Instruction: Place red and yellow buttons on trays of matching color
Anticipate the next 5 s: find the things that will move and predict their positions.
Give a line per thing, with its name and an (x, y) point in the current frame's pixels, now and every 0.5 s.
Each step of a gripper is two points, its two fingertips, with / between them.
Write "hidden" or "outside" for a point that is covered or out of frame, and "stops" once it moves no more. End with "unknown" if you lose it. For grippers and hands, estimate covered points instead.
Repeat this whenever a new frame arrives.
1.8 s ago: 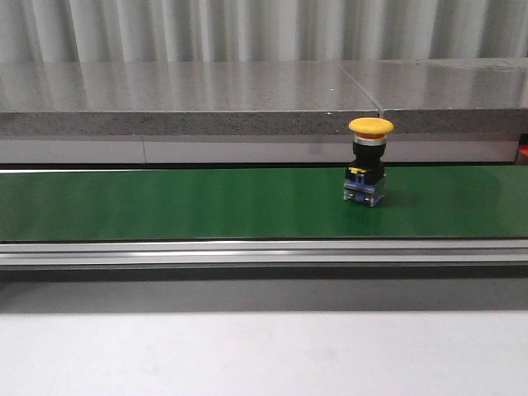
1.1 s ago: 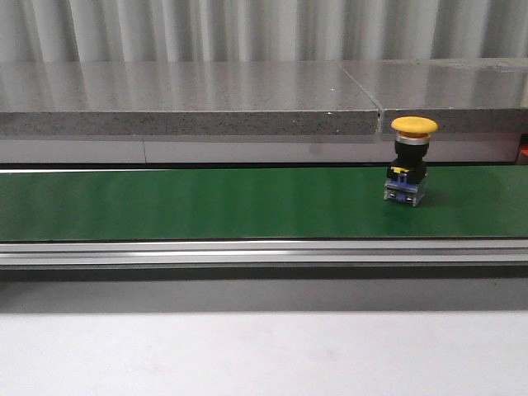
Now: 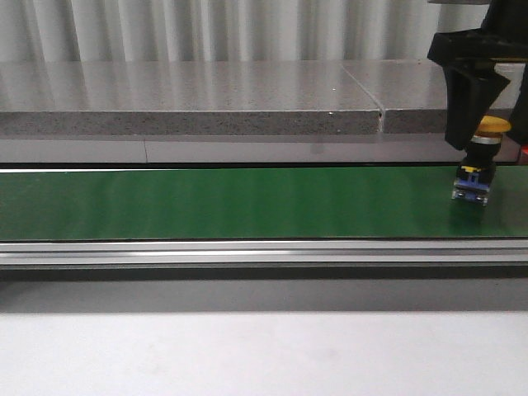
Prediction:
yellow push button: (480, 160) (483, 154) (517, 116) hidden hidden hidden hidden hidden hidden hidden hidden
robot's right gripper: (476, 142)/(526, 140) (477, 147)/(511, 146) (523, 94)/outside outside outside outside outside outside outside outside outside

